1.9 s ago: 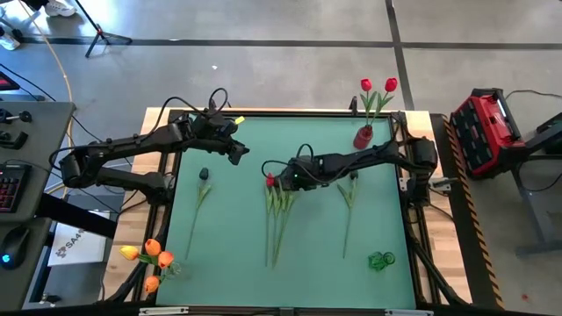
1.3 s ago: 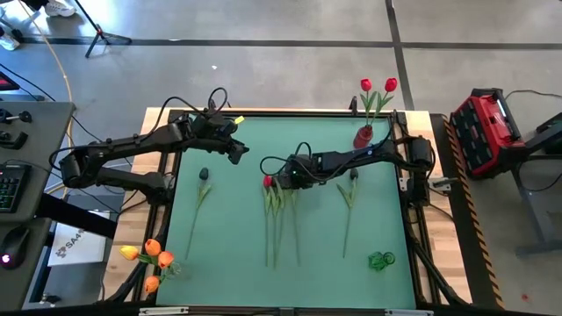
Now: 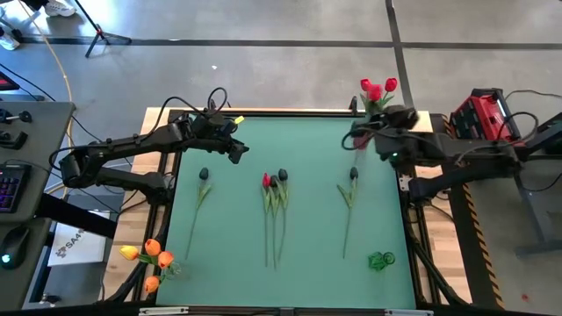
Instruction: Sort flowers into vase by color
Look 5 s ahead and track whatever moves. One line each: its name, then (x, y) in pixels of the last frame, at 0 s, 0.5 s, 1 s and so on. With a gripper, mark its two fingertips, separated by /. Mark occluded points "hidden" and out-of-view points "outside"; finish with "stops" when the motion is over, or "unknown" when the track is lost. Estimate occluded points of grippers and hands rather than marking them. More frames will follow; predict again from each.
red tulip: (365, 124) (391, 106) (398, 97) (374, 87) (371, 92) (371, 90) (369, 87) (367, 90) (370, 95) (375, 96) (377, 93)
robot's right gripper: (374, 101)/(374, 101) (400, 85)/(400, 85) (413, 75)/(413, 75) (368, 65)/(368, 65) (371, 72)/(371, 72) (370, 66)/(370, 66) (367, 66)/(367, 66) (366, 68)/(366, 68) (372, 76)/(372, 76) (377, 79)/(377, 79) (383, 72)/(383, 72)

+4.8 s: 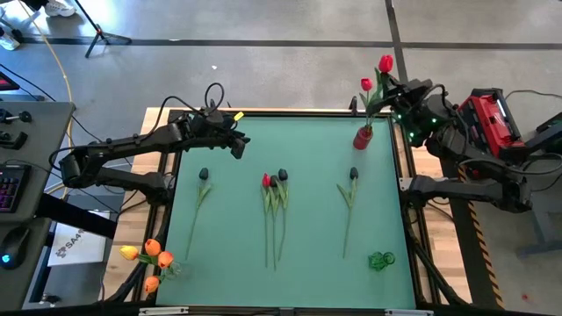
red tulip: (378, 93) (376, 92) (374, 94) (374, 98) (373, 107) (370, 113) stops
robot's left gripper: (245, 135)/(249, 139) (245, 135)/(249, 139) (245, 135)/(249, 139) (245, 135)/(249, 139) (245, 136)/(249, 140) (237, 136)/(242, 139) (226, 167)/(231, 169) (250, 171)/(255, 173) (259, 202)/(264, 203) (267, 219)/(273, 220) (266, 218)/(270, 219)
robot's right gripper: (383, 73)/(383, 73) (375, 76)/(375, 76) (377, 71)/(377, 71) (374, 81)/(376, 80) (374, 92)/(380, 92) (381, 113)/(386, 115) (353, 134)/(358, 134) (314, 171)/(318, 170) (314, 182)/(317, 180) (314, 186)/(318, 184) (316, 195)/(319, 193)

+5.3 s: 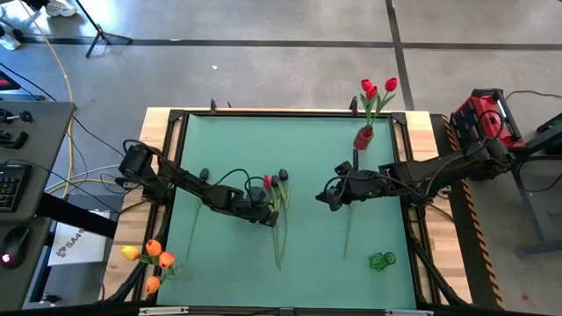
red tulip: (272, 218) (268, 210) (269, 209) (270, 211) (270, 208) (269, 206) (274, 193) (279, 182) (283, 181) stops
robot's left gripper: (266, 216)/(267, 216) (266, 211)/(266, 212) (259, 202)/(259, 202) (266, 206)/(271, 207) (264, 202)/(269, 203) (266, 196)/(268, 197) (270, 189)/(270, 189) (285, 174)/(285, 174) (287, 180)/(287, 180) stops
robot's right gripper: (316, 197)/(320, 195) (317, 199)/(321, 197) (313, 204)/(317, 202) (312, 210)/(317, 208) (314, 212)/(318, 211) (314, 214)/(318, 212) (312, 214)/(317, 212) (294, 191)/(296, 187) (298, 174)/(299, 169) (298, 170)/(299, 161) (296, 166)/(296, 161)

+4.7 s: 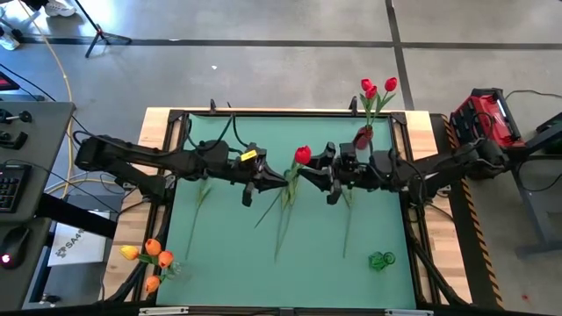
red tulip: (284, 183) (286, 180) (313, 155) (366, 123) (389, 111) (386, 111) (379, 112) stops
robot's left gripper: (288, 182)/(288, 182) (289, 180)/(289, 180) (282, 168)/(282, 172) (251, 149)/(253, 153) (241, 144)/(243, 147) (243, 143)/(245, 146) (241, 145)/(243, 148) (236, 146)/(239, 149) (235, 148)/(237, 151) (227, 157)/(230, 160) (226, 170)/(230, 173)
robot's right gripper: (298, 169)/(298, 160) (296, 164)/(296, 163) (316, 143)/(316, 143) (384, 103)/(384, 103) (413, 94)/(413, 94) (401, 98)/(401, 98) (381, 97)/(381, 97) (380, 94)/(392, 92) (378, 97)/(389, 96) (383, 110)/(394, 110) (386, 106)/(397, 107)

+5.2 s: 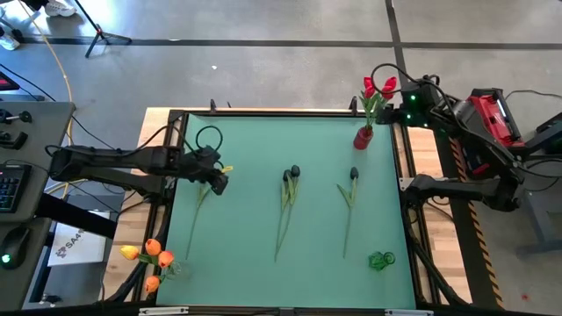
black tulip: (350, 209) (350, 209) (350, 209) (350, 209) (350, 209) (350, 209) (350, 209) (345, 201) (342, 184) (350, 174) (371, 187)
robot's left gripper: (224, 174)/(227, 177) (214, 186)/(217, 188) (234, 182)/(237, 184) (236, 169)/(239, 171) (236, 167)/(238, 169) (236, 167)/(238, 170) (234, 169)/(237, 171) (234, 170)/(237, 173) (234, 171)/(237, 173) (235, 171)/(237, 173) (239, 168)/(241, 170)
robot's right gripper: (381, 113)/(391, 114) (366, 127)/(375, 126) (357, 149)/(366, 148) (349, 186)/(358, 186) (350, 179)/(359, 180) (348, 182)/(355, 182) (350, 184)/(354, 184) (339, 179)/(339, 179) (333, 154)/(333, 154) (350, 145)/(350, 145) (369, 159)/(369, 159)

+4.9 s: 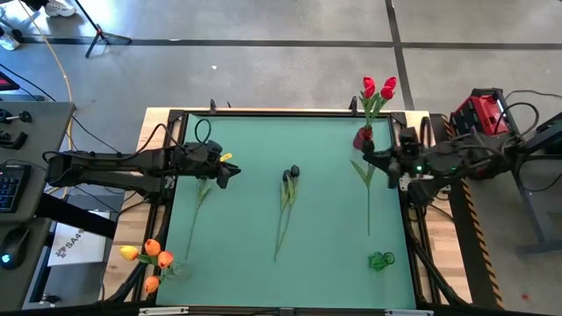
black tulip: (367, 184) (386, 200) (389, 223) (395, 231) (397, 233) (390, 242) (385, 244) (384, 246) (384, 248) stops
robot's left gripper: (238, 168)/(240, 170) (239, 167)/(241, 169) (239, 167)/(241, 169) (239, 167)/(241, 169) (239, 167)/(241, 169) (239, 166)/(241, 168) (238, 165)/(241, 166) (239, 166)/(242, 168) (228, 167)/(231, 168) (221, 173)/(224, 175) (217, 173)/(220, 175)
robot's right gripper: (365, 157)/(365, 157) (380, 174)/(380, 174) (378, 203)/(378, 203) (397, 216)/(397, 216) (398, 220)/(398, 220) (390, 233)/(390, 233) (390, 237)/(388, 230) (410, 256)/(409, 250) (393, 202)/(392, 200) (374, 170)/(376, 169) (339, 163)/(343, 161)

